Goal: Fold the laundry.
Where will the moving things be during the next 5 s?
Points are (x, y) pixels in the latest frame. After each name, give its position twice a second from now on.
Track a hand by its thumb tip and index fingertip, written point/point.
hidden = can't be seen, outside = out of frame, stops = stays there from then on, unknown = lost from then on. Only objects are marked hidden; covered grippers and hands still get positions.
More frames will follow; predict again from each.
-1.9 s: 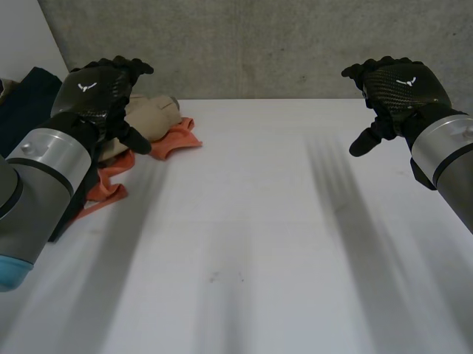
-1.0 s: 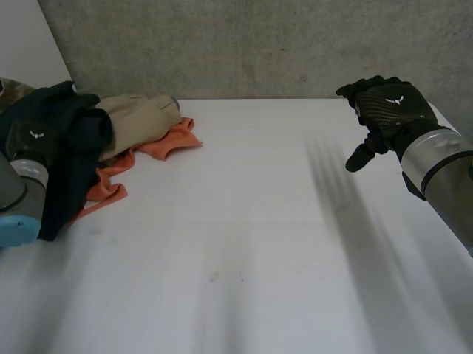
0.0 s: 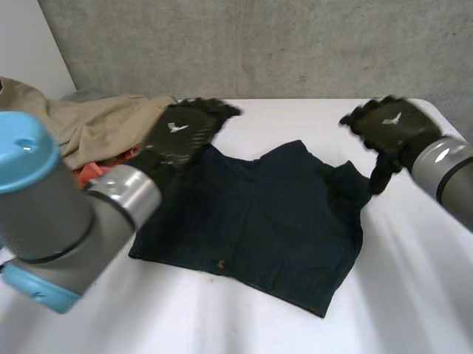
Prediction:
dark navy shorts: (255, 218) (255, 218) (255, 218) (257, 214) (259, 201) (285, 218) (285, 218) (292, 207) (281, 184) (284, 84) (279, 77)
left robot hand: (203, 184)/(239, 112) (182, 203)/(210, 147) (162, 222)/(181, 182) (168, 237)/(185, 209) (265, 276)/(289, 240) (310, 276)/(338, 203) (192, 243)/(214, 183) (184, 209)/(202, 169) (148, 164)/(169, 134) (152, 60)/(167, 40) (166, 60)/(178, 39)
right robot hand: (373, 192)/(341, 122) (346, 241)/(320, 177) (319, 289)/(298, 232) (313, 278)/(295, 242) (333, 133)/(320, 97) (367, 142)/(353, 108) (382, 240)/(358, 172) (373, 233)/(353, 187) (403, 136)/(381, 97) outside outside

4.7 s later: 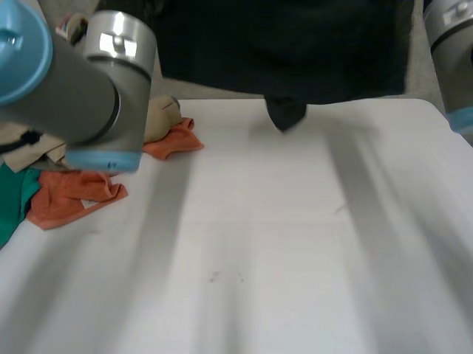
dark navy shorts: (285, 44) (275, 100) (266, 155) (278, 203) (291, 235) (288, 210) (288, 190) (288, 183) (301, 185) (333, 190) (306, 194)
left robot hand: (154, 18)/(166, 3) (174, 89)/(186, 63) (194, 159)/(206, 124) (174, 255)/(198, 215) (159, 308)/(192, 267) (197, 193)/(216, 161) (213, 152)/(229, 112) (215, 153)/(229, 92) (202, 184)/(220, 120) (192, 182)/(215, 108) (229, 178)/(253, 110)
right robot hand: outside outside (350, 240)/(340, 193) (389, 256)/(364, 215) (420, 259)/(382, 225) (388, 194)/(363, 169) (376, 156)/(356, 122) (372, 155)/(353, 96) (389, 210)/(375, 166) (436, 168)/(413, 137) (341, 167)/(319, 125)

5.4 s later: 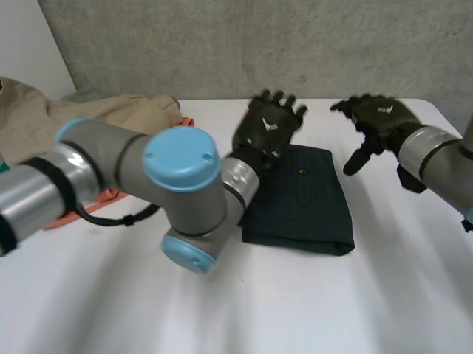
dark navy shorts: (294, 201) (292, 201) (292, 201) (297, 194) (323, 179) (370, 167) (417, 154) (436, 149) stops
khaki shorts: (83, 127) (83, 127) (83, 127) (83, 127) (83, 127) (83, 127) (83, 127) (83, 127) (85, 124) (125, 140) (241, 259)
left robot hand: (279, 170)/(304, 108) (249, 230)/(265, 184) (253, 202)/(290, 130) (260, 231)/(304, 154) (249, 218)/(289, 140) (238, 191)/(271, 111) (226, 165)/(254, 83) (119, 121)/(131, 48) (79, 150)/(95, 106) (128, 135)/(148, 94) (264, 282)/(315, 218)
right robot hand: (347, 172)/(332, 108) (334, 218)/(320, 170) (345, 215)/(342, 154) (335, 231)/(327, 182) (363, 177)/(356, 142) (405, 141)/(403, 98) (447, 104)/(450, 54) (351, 154)/(326, 85) (359, 242)/(318, 187) (365, 226)/(331, 166) (368, 188)/(344, 125)

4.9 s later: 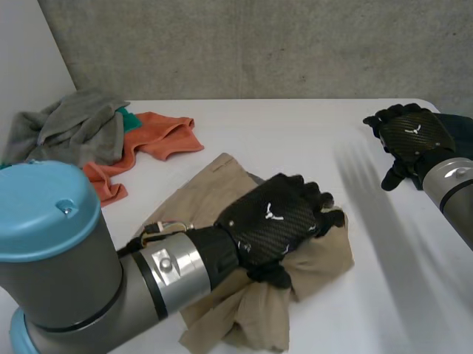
khaki shorts: (240, 258) (242, 260) (244, 265) (240, 243) (239, 149) (257, 135) (270, 173) (272, 189) (271, 183) (271, 178) (280, 209)
left robot hand: (286, 284)/(342, 221) (177, 274)/(206, 206) (118, 266)/(129, 212) (121, 209)/(134, 180) outside (188, 52)/(200, 22) (192, 126)/(208, 81) (205, 287)/(227, 232) (200, 260)/(217, 212) (202, 235)/(218, 203) (188, 255)/(210, 217)
right robot hand: (385, 187)/(364, 121) (301, 196)/(262, 143) (243, 200)/(203, 165) (257, 150)/(233, 125) outside (344, 80)/(331, 43) (356, 135)/(336, 91) (380, 227)/(349, 192) (369, 232)/(343, 204) (371, 215)/(348, 192) (391, 245)/(361, 219)

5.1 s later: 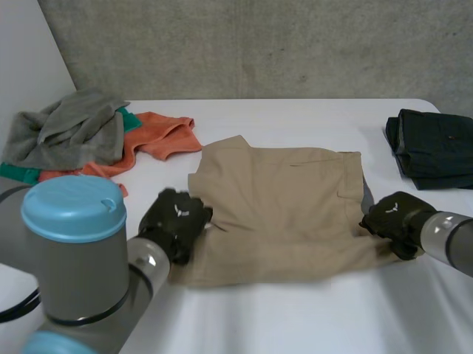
khaki shorts: (282, 215) (282, 216) (282, 218) (282, 218) (282, 234) (287, 219) (281, 187) (290, 184) (303, 188) (310, 192) (288, 196)
left robot hand: (185, 260)/(208, 220) (191, 287)/(216, 242) (192, 296)/(217, 250) (195, 297)/(218, 252) (175, 336)/(204, 285) (185, 237)/(206, 193) (206, 165)/(215, 131) (204, 169)/(215, 124) (198, 188)/(213, 128) (197, 197)/(216, 124) (223, 167)/(242, 88)
right robot hand: (395, 251)/(364, 225) (385, 250)/(356, 221) (381, 256)/(353, 227) (380, 258)/(352, 228) (399, 288)/(362, 257) (400, 230)/(367, 199) (358, 169)/(341, 142) (366, 165)/(350, 138) (389, 174)/(370, 147) (400, 176)/(379, 143) (358, 151)/(345, 90)

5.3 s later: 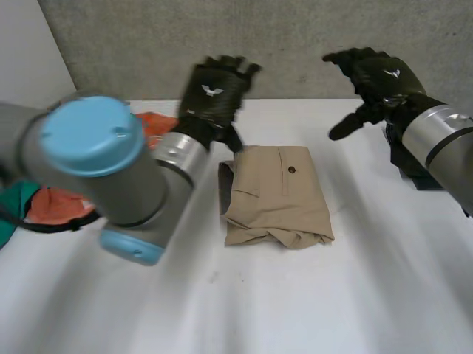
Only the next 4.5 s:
khaki shorts: (275, 198) (272, 201) (270, 202) (268, 204) (266, 197) (265, 192) (267, 192) (314, 126) (366, 118) (417, 128)
left robot hand: (238, 149)/(257, 67) (240, 221)/(255, 164) (245, 216)/(273, 149) (250, 210)/(291, 134) (249, 208)/(290, 132) (248, 207)/(290, 131) (247, 210)/(288, 134) (250, 202)/(294, 123) (255, 198)/(301, 116) (261, 196)/(308, 112)
right robot hand: (333, 136)/(324, 58) (311, 209)/(289, 157) (299, 235)/(272, 176) (287, 260)/(254, 195) (291, 232)/(263, 184) (294, 211)/(270, 177) (293, 217)/(271, 186) (342, 120)/(325, 90) outside outside

